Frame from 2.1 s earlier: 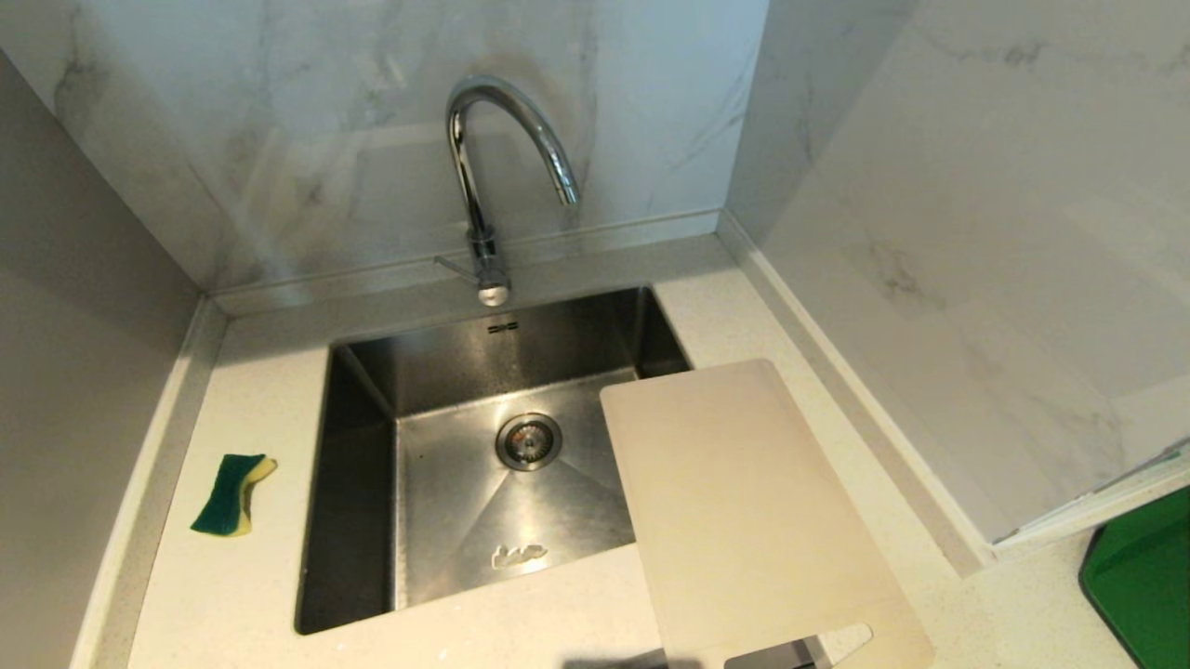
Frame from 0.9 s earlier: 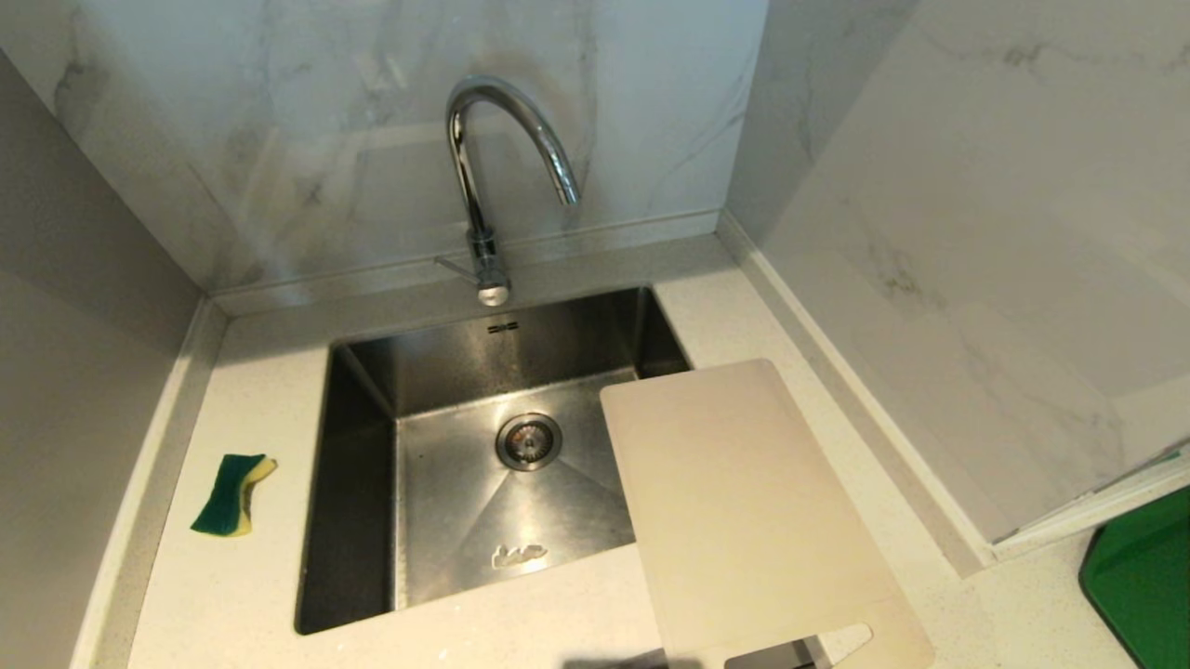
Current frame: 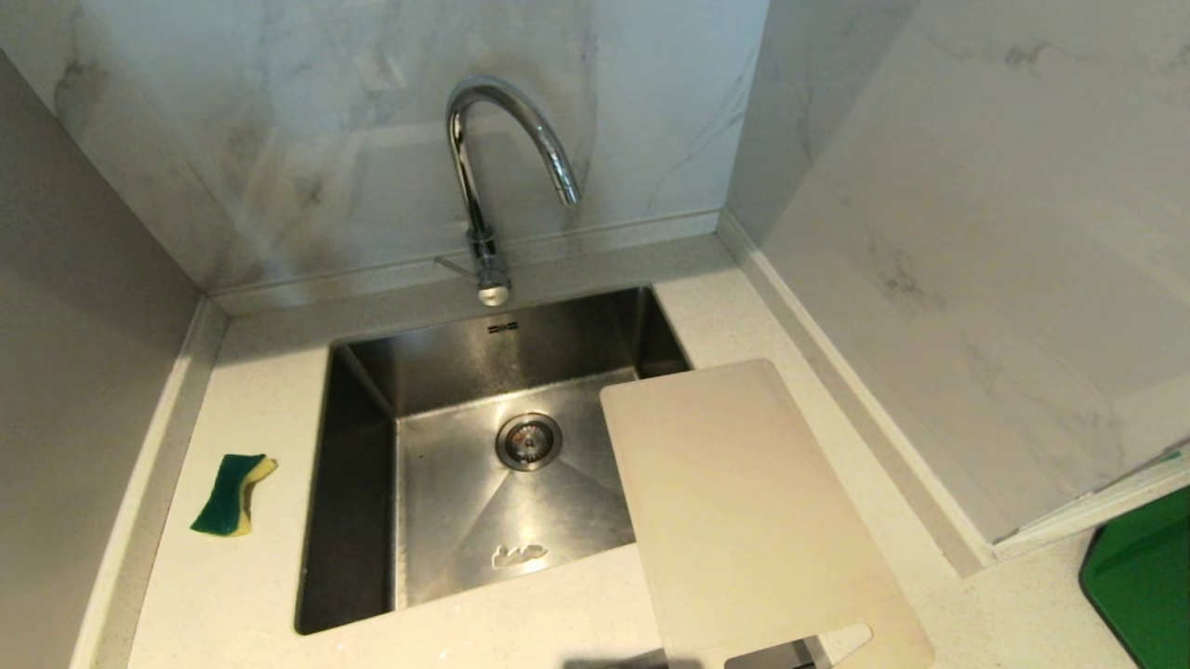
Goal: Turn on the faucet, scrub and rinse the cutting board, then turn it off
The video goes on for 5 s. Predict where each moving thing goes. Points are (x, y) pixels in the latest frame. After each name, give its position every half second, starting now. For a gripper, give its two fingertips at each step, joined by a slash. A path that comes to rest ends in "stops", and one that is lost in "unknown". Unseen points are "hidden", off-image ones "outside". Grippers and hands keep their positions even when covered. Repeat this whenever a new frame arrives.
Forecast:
robot's left gripper: outside outside outside (144, 187)/(146, 188) (323, 201)/(325, 201) (396, 246)/(397, 246) (394, 243)/(440, 225) (389, 254)/(449, 220) (395, 278)/(458, 237) (394, 290)/(458, 248) (367, 290)/(431, 247)

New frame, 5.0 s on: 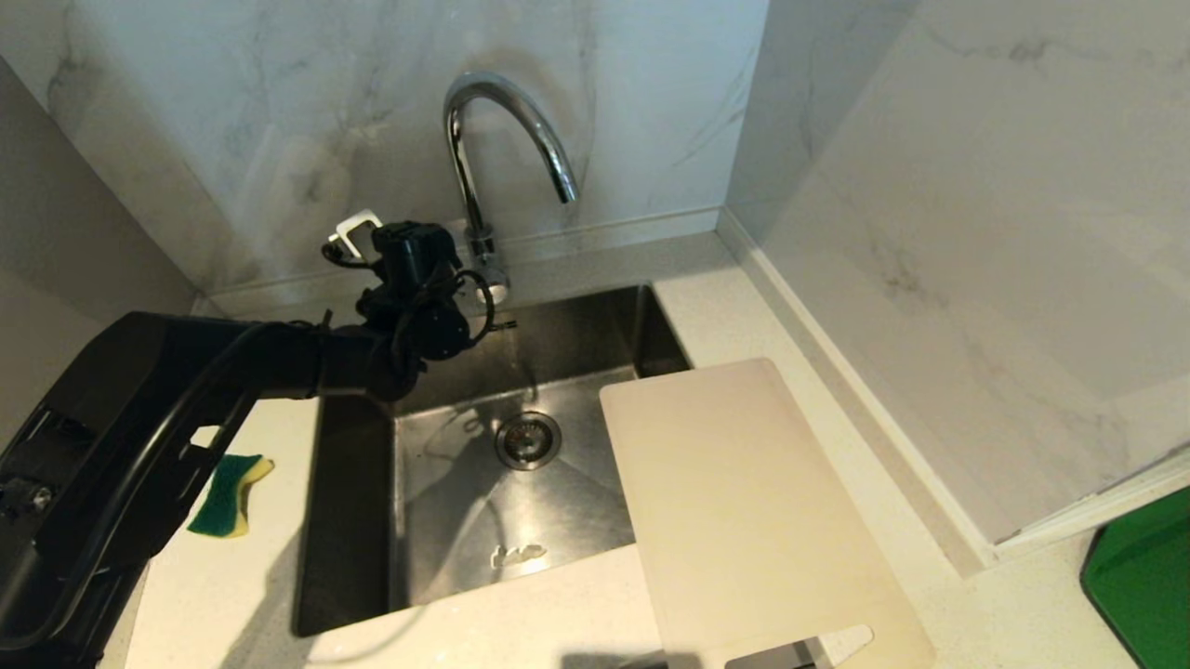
robot's left gripper: (367, 290)/(431, 247) (361, 290)/(425, 247) (368, 292)/(433, 249) (371, 301)/(435, 254) (376, 301)/(438, 253) (381, 311)/(441, 265) (371, 322)/(431, 275) (383, 346)/(438, 294) (386, 329)/(442, 277) (355, 258)/(425, 205) (254, 214)/(346, 181)

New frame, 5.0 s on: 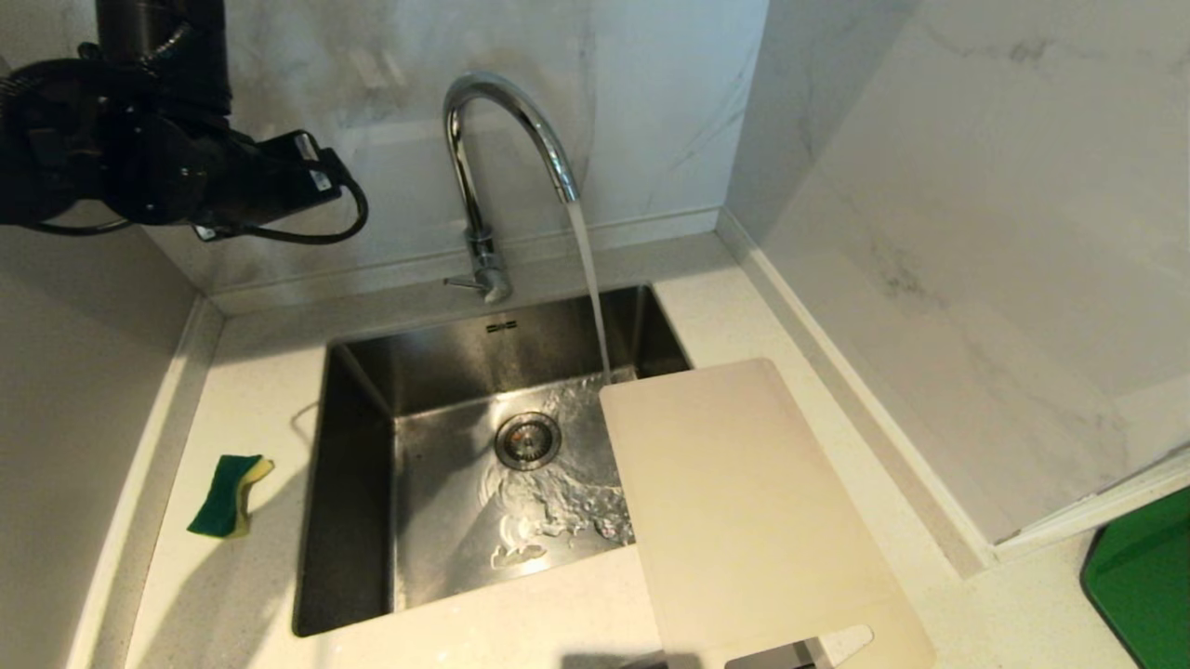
green and yellow sponge: (231, 494) (231, 494) (231, 494) (231, 494) (231, 494) (231, 494) (230, 494) (224, 492) (208, 460) (144, 362) hidden
robot's left gripper: (254, 214)/(346, 181) (222, 332)/(234, 329) (132, 480)/(135, 479) (117, 518)/(187, 506) (153, 499)/(240, 483) (158, 507)/(249, 489) (186, 507)/(251, 493) (227, 494)/(229, 494) (215, 464)/(216, 463) (159, 367)/(162, 366) outside

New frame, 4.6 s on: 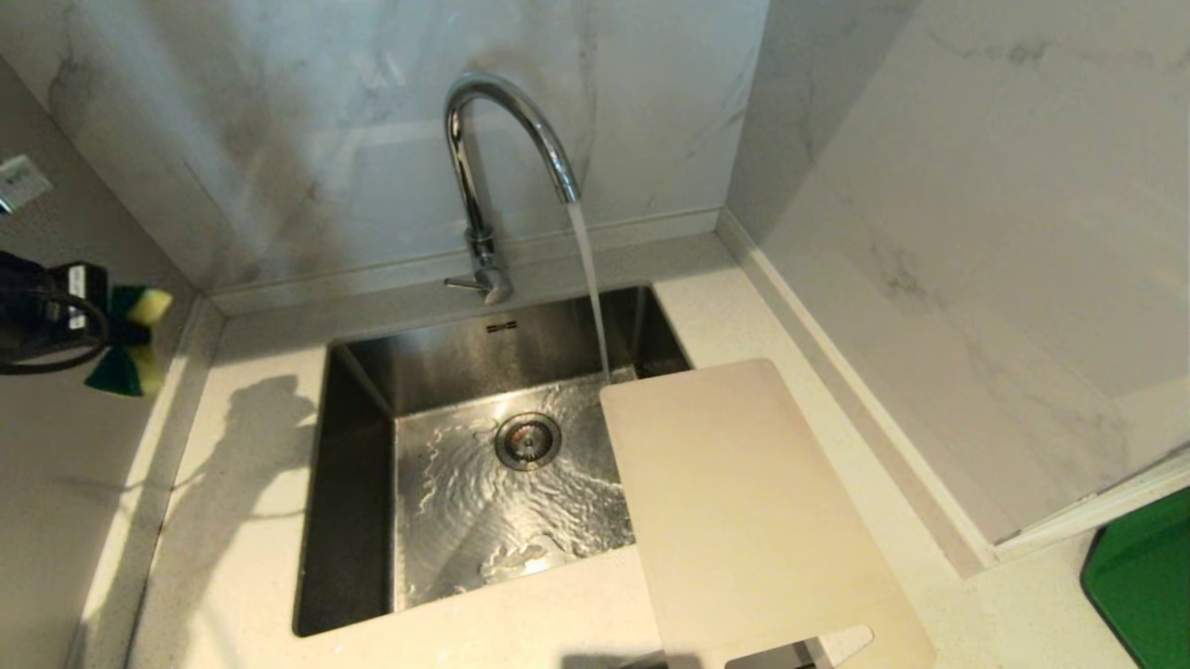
robot's left gripper: (134, 343)/(137, 343) outside outside outside outside outside outside outside outside outside outside

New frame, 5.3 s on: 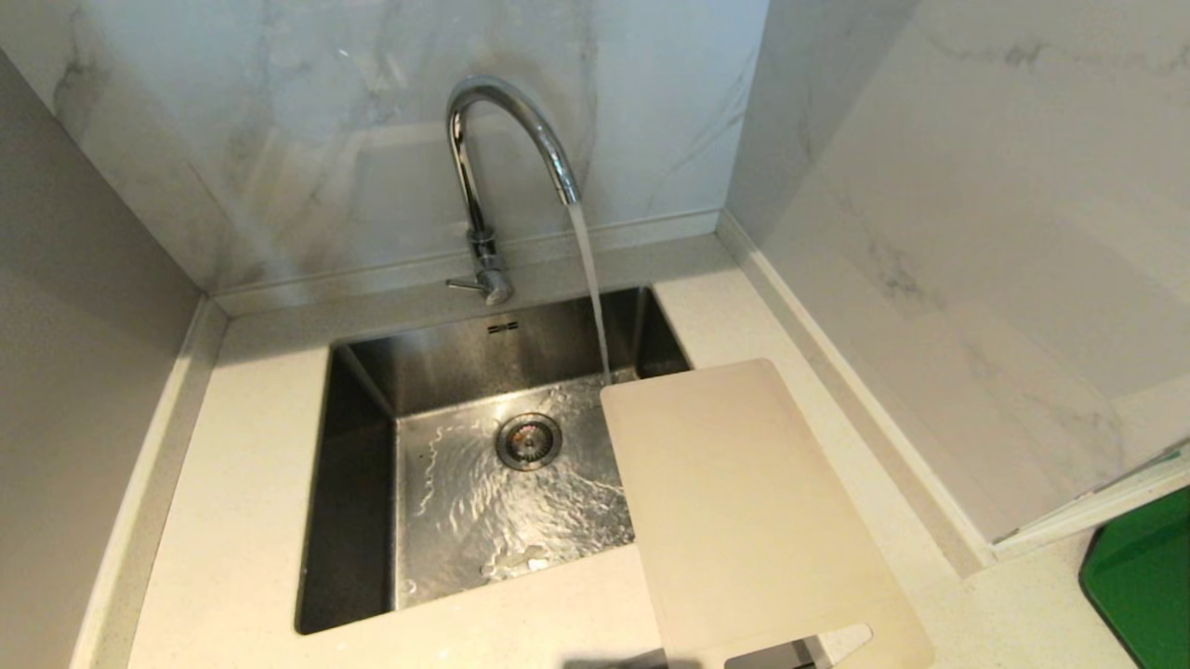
robot's right gripper: outside outside outside (1111, 337)/(1113, 336) (1014, 482)/(1016, 481) (969, 534)/(969, 533) (955, 629)/(955, 627) (929, 647)/(929, 645) outside/(913, 643) outside/(864, 651) outside/(814, 619)

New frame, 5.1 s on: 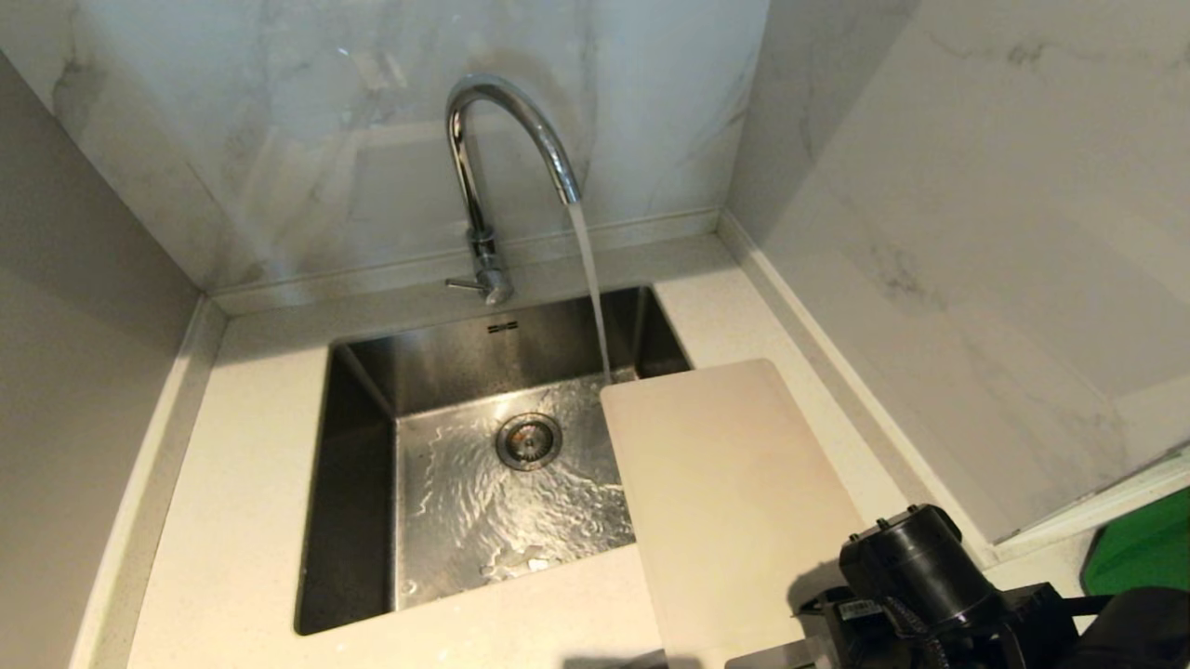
robot's right gripper: outside/(811, 619) outside/(806, 631) outside/(804, 642) outside/(807, 663) outside outside outside outside outside outside outside

